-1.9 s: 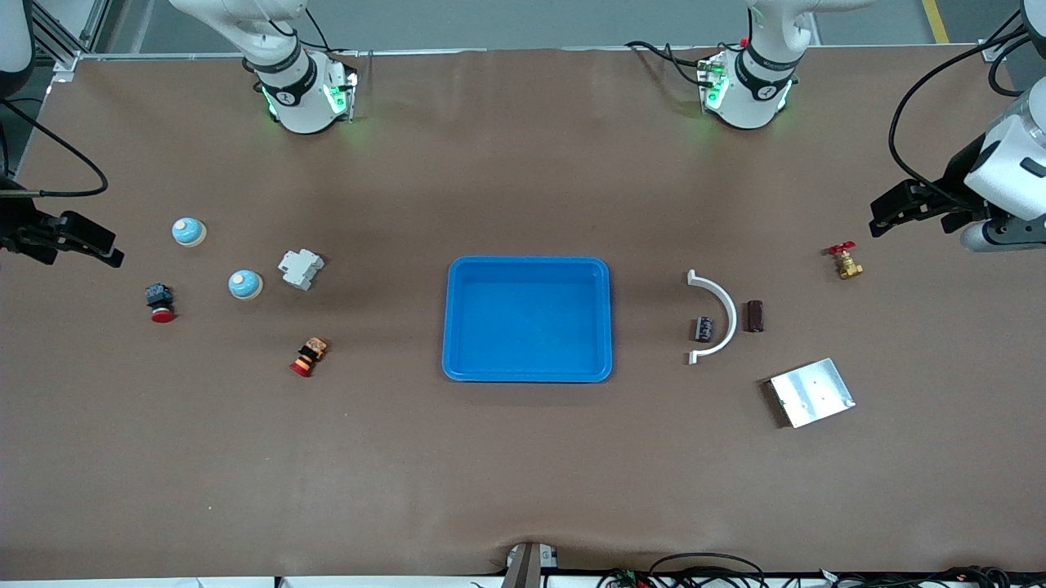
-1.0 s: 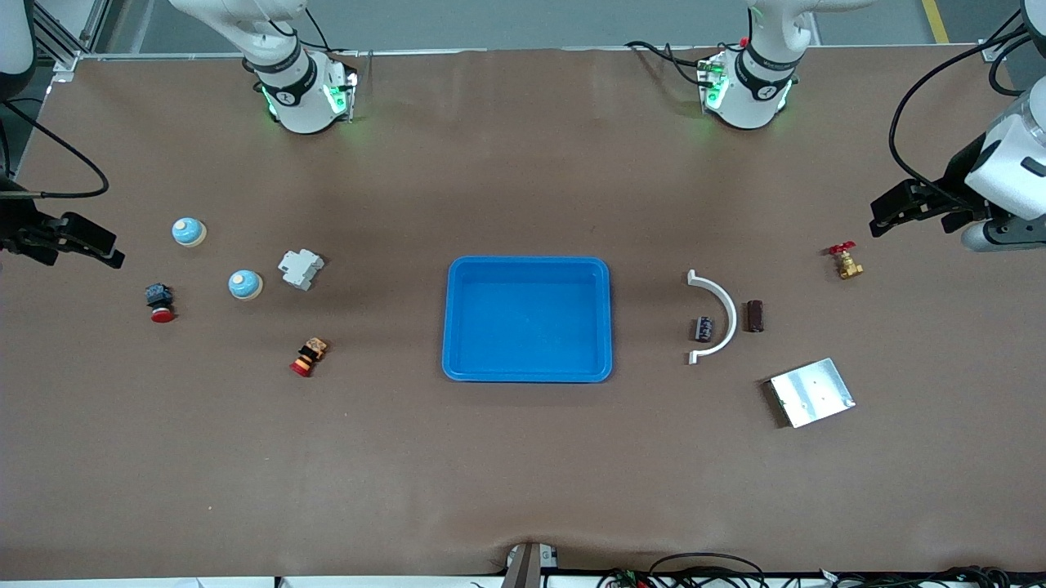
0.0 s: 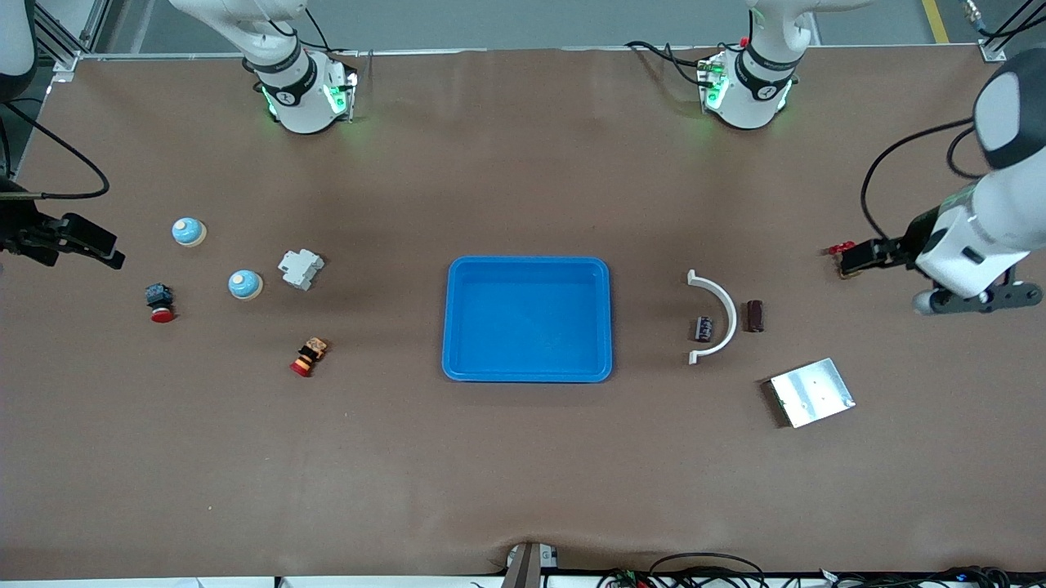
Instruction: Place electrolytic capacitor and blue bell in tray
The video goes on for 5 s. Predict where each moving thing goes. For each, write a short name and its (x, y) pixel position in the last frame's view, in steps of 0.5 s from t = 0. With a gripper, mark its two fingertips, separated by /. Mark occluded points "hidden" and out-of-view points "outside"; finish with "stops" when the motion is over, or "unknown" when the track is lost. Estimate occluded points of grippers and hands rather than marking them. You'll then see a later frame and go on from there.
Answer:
dark brown cylindrical capacitor: (755, 315) (755, 315) (755, 315) (755, 315) (755, 315) (755, 315) (755, 315) (760, 311) (738, 293) (671, 277) (620, 279)
robot's left gripper: (846, 269)/(903, 264) (807, 297)/(858, 294) (781, 308)/(827, 309) (760, 313)/(803, 317) (743, 315)/(785, 320) (743, 316)/(780, 320) (752, 319)/(767, 321) (757, 320)/(773, 322) (752, 297)/(769, 295) (672, 279)/(688, 273) (608, 287)/(622, 279)

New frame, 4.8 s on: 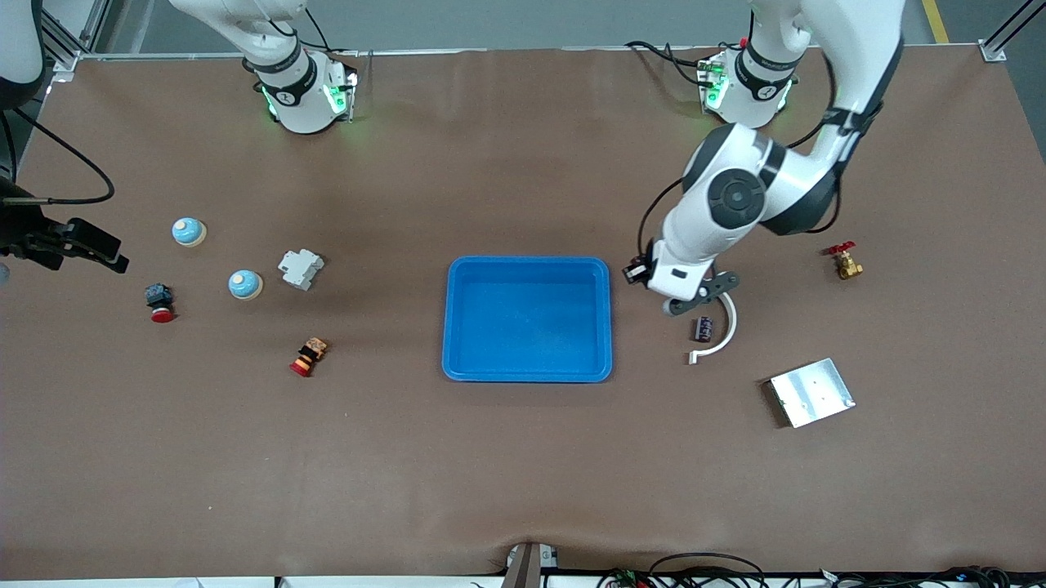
dark brown cylindrical capacitor: (634, 273) (606, 286) (577, 299) (567, 299) (566, 299) (565, 299) (568, 296) stops
robot's left gripper: (637, 278)/(652, 270) (594, 298)/(606, 289) (577, 304)/(588, 293) (567, 296)/(578, 285) (571, 297)/(582, 288) (569, 299)/(585, 287) (566, 319)/(598, 292) (620, 332)/(657, 306) (657, 325)/(703, 315) (675, 318)/(720, 322) (678, 313)/(721, 317)
robot's right gripper: (63, 265)/(123, 267) (74, 267)/(133, 270) (109, 287)/(164, 285) (153, 293)/(200, 292) (182, 288)/(226, 288) (210, 302)/(251, 302) (218, 297)/(258, 297) (225, 290)/(264, 290) (226, 290)/(264, 290) (232, 293)/(260, 292) (228, 300)/(256, 299)

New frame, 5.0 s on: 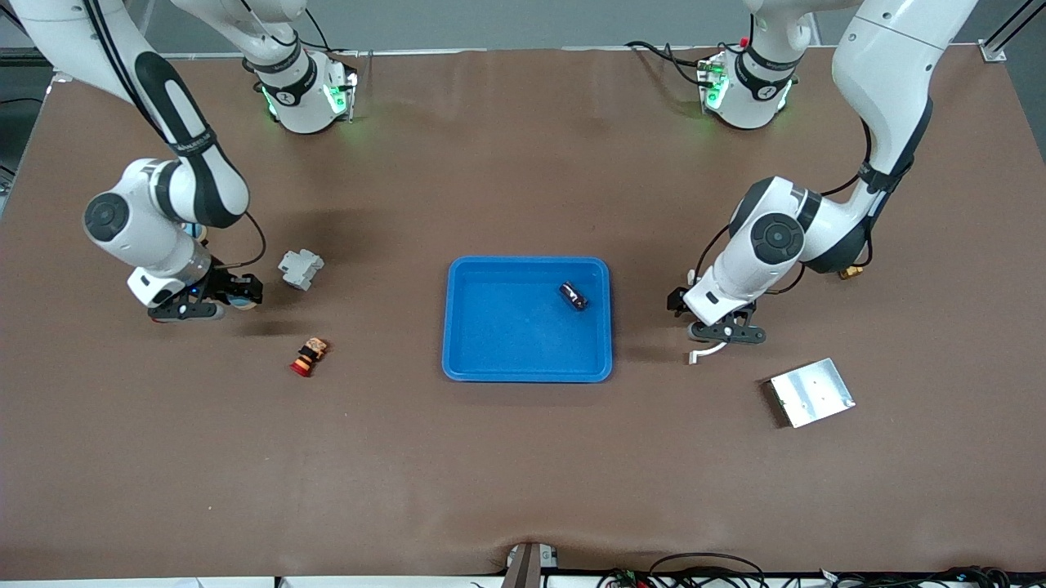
small black electrolytic capacitor: hidden hidden hidden (698, 328) (696, 328) (676, 333) (655, 338) (634, 342) (606, 345) (579, 348) (572, 351)
blue bell: (240, 294) (281, 296) (323, 297) (395, 285) (450, 279) (463, 284) (476, 289) (487, 293) stops
robot's left gripper: (677, 313)/(721, 317) (682, 323)/(723, 329) (678, 325)/(719, 330) (691, 332)/(707, 333) (692, 336)/(707, 337) (690, 336)/(705, 335) (675, 336)/(690, 332) (633, 348)/(646, 338) (592, 344)/(601, 331) (564, 346)/(570, 332) (575, 353)/(581, 340)
robot's right gripper: (229, 300)/(257, 299) (238, 309)/(269, 312) (311, 297)/(342, 307) (377, 282)/(405, 296) (433, 273)/(457, 290) (459, 272)/(481, 288) (467, 278)/(489, 295) (474, 287)/(494, 304) (475, 288)/(495, 305) (470, 286)/(499, 311) (453, 283)/(486, 310)

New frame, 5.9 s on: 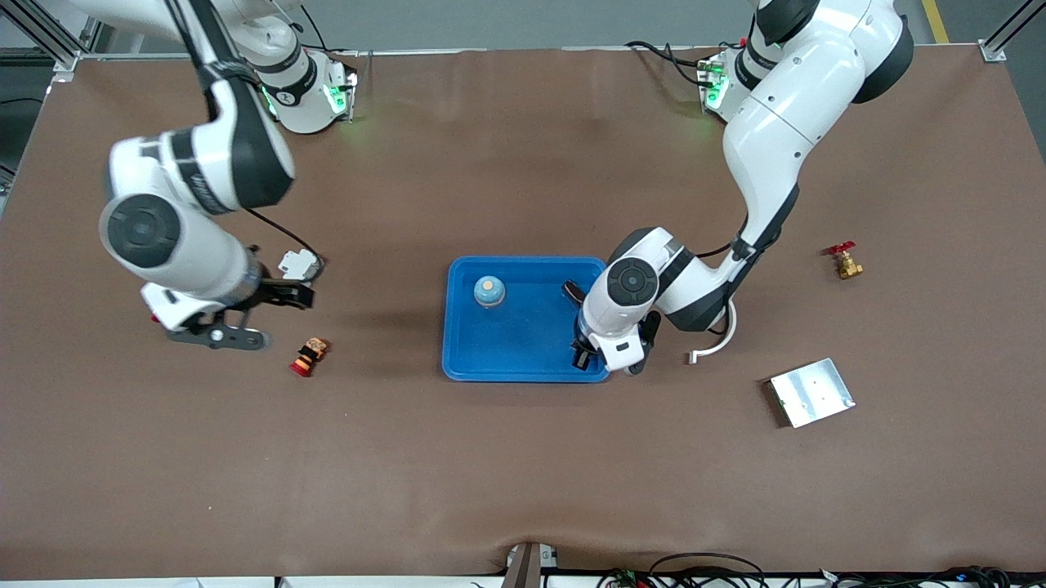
robot's left gripper: (579, 354)/(584, 341) (576, 358)/(584, 338) (574, 377)/(589, 338) (612, 407)/(623, 363) (680, 404)/(711, 368) (709, 390)/(761, 384) (827, 379)/(882, 373) (870, 365)/(928, 358) (876, 325)/(938, 318) (874, 275)/(939, 271) (882, 279)/(946, 275)
robot's right gripper: (249, 297)/(303, 304) (165, 287)/(219, 284) (120, 269)/(171, 261) (115, 251)/(164, 244) (133, 240)/(178, 235) (136, 237)/(179, 232) (156, 238)/(196, 233) (162, 234)/(201, 229) (167, 233)/(206, 229) (179, 236)/(205, 233) (180, 246)/(207, 242)

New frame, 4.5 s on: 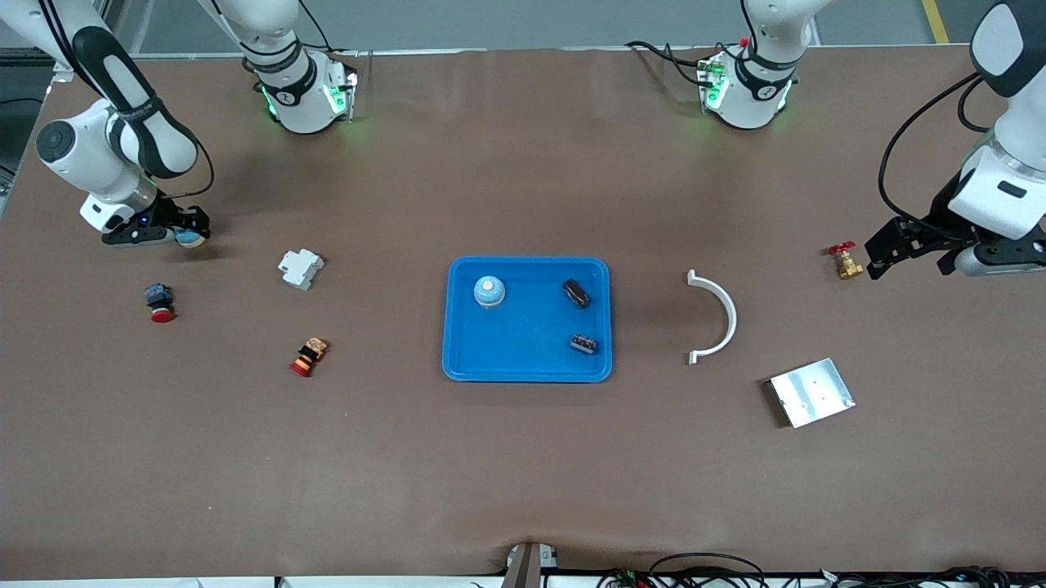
blue bell: (190, 234) (191, 243) (176, 261) (196, 284) (290, 302) (383, 330) (439, 339) (474, 335) (483, 337) stops
robot's right gripper: (179, 236)/(205, 233) (179, 247)/(206, 242) (141, 265)/(171, 258) (183, 287)/(218, 283) (278, 301)/(312, 304) (367, 326)/(398, 334) (429, 335)/(457, 345) (464, 328)/(490, 340) (473, 331)/(498, 343) stops

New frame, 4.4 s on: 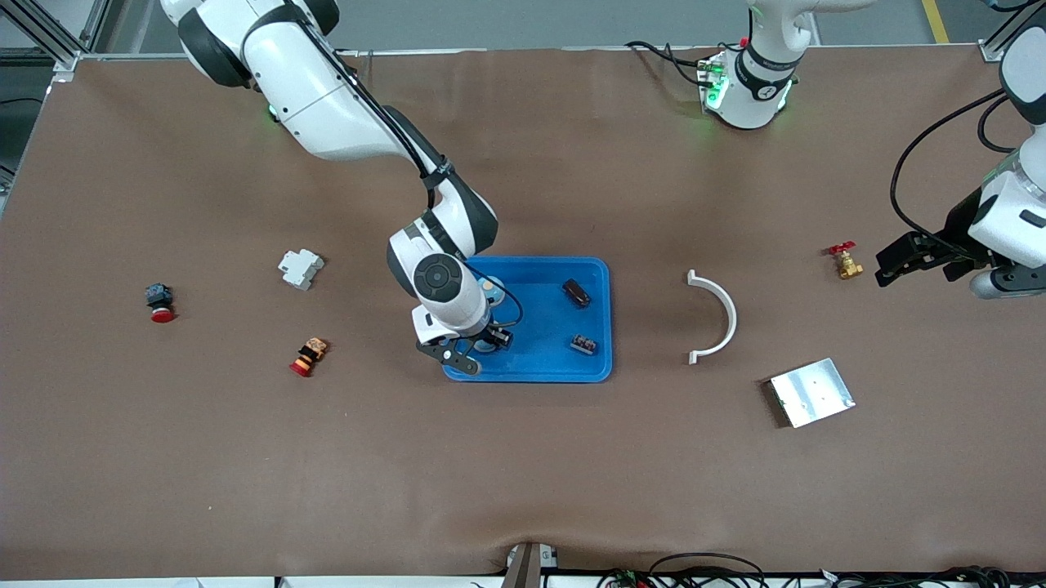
robot's left gripper: (881, 282)/(943, 276) (883, 282)/(945, 277) (891, 251)/(957, 247) (898, 242)/(965, 237) (897, 242)/(964, 237) (894, 241)/(962, 238) (898, 242)/(966, 238) (900, 245)/(967, 240) (910, 245)/(977, 239) stops
robot's right gripper: (473, 333)/(499, 344) (469, 336)/(496, 346) (465, 333)/(499, 347) (464, 329)/(503, 345) (437, 328)/(480, 346) (317, 353)/(369, 362) (208, 363)/(266, 371) (80, 353)/(146, 355) (76, 300)/(140, 302) (58, 299)/(123, 302) (37, 288)/(102, 293)

